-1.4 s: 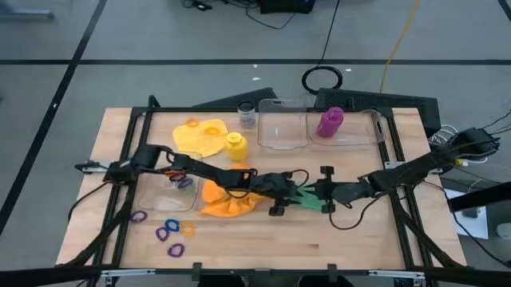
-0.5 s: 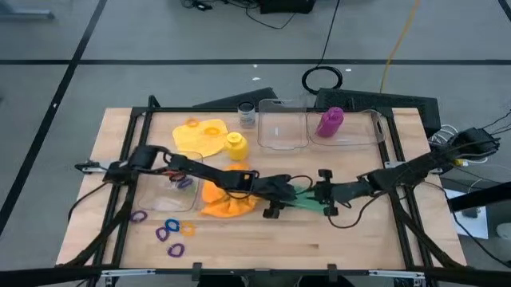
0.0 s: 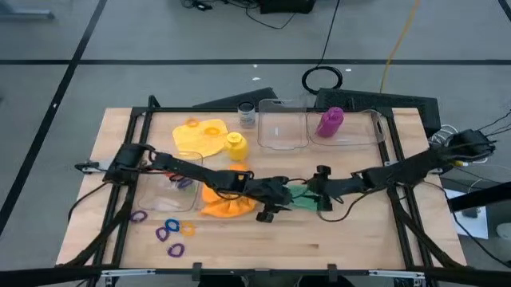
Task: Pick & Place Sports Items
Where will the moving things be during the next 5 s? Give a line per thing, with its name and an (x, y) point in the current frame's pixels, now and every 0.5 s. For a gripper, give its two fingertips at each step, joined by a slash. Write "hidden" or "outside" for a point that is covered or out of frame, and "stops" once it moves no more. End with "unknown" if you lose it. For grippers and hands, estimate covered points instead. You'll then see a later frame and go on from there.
green cloth: (302, 198) (298, 196) (294, 193) (290, 191) (285, 174) (286, 134) (283, 116) (279, 120) (279, 124) stops
left gripper: (294, 201)/(291, 210) (291, 198)/(289, 205) (288, 194)/(287, 201) (278, 188)/(277, 195) (253, 174)/(253, 184) (242, 168)/(242, 178) stops
right gripper: (302, 183)/(301, 196) (300, 186)/(299, 195) (298, 188)/(298, 194) (295, 189)/(295, 191) (289, 172)/(289, 174) (291, 133)/(291, 136) (286, 115)/(287, 118) (278, 118)/(279, 120) (276, 120)/(277, 124) (273, 114)/(275, 124) (275, 106)/(271, 118)

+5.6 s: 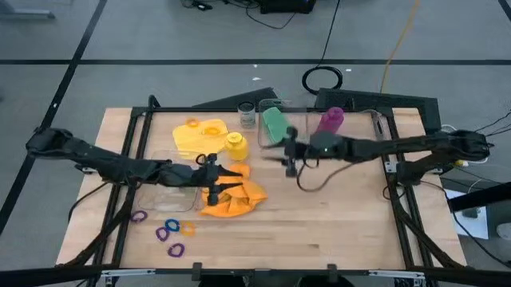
left gripper: (244, 175)/(243, 184) (245, 189)/(243, 198) (244, 193)/(243, 202) (239, 188)/(240, 198) (221, 162)/(224, 170) (201, 130)/(206, 136) (186, 118)/(194, 122) (179, 118)/(188, 122) (178, 121)/(189, 124) stops
right gripper: (263, 147)/(263, 158) (273, 191)/(276, 202) (273, 192)/(277, 202) (274, 191)/(276, 200) (273, 188)/(275, 198) (272, 185)/(274, 195) stops

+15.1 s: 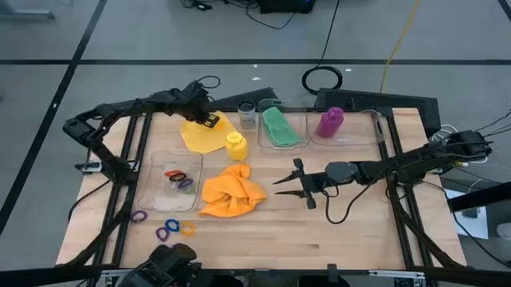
yellow cloth: (207, 132) (204, 134) (201, 136) (198, 137) stops
yellow hair tie: (217, 125) (214, 127) (210, 129) (207, 131) stops
left gripper: (189, 120)/(193, 121) (187, 121)/(191, 123) (184, 123)/(188, 125) (181, 124)/(185, 127) (178, 124)/(183, 126) (175, 122)/(181, 125) (172, 121)/(182, 124) (173, 121)/(183, 124) (174, 121)/(184, 125) (176, 122)/(186, 125) (178, 123)/(185, 125)

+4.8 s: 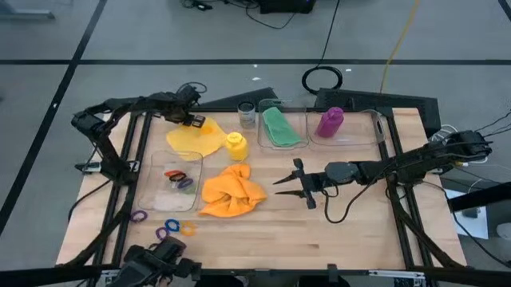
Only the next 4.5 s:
yellow-orange hair tie: hidden hidden hidden (180, 124) (171, 139) hidden hidden hidden hidden (185, 194)
left gripper: (176, 122)/(186, 125) (180, 124)/(184, 125) (180, 124)/(183, 126) (177, 120)/(180, 122) (170, 134)/(172, 136) (174, 157)/(176, 158) (178, 179)/(179, 181) (182, 189)/(182, 191) (185, 188)/(186, 195) (193, 173)/(193, 183)

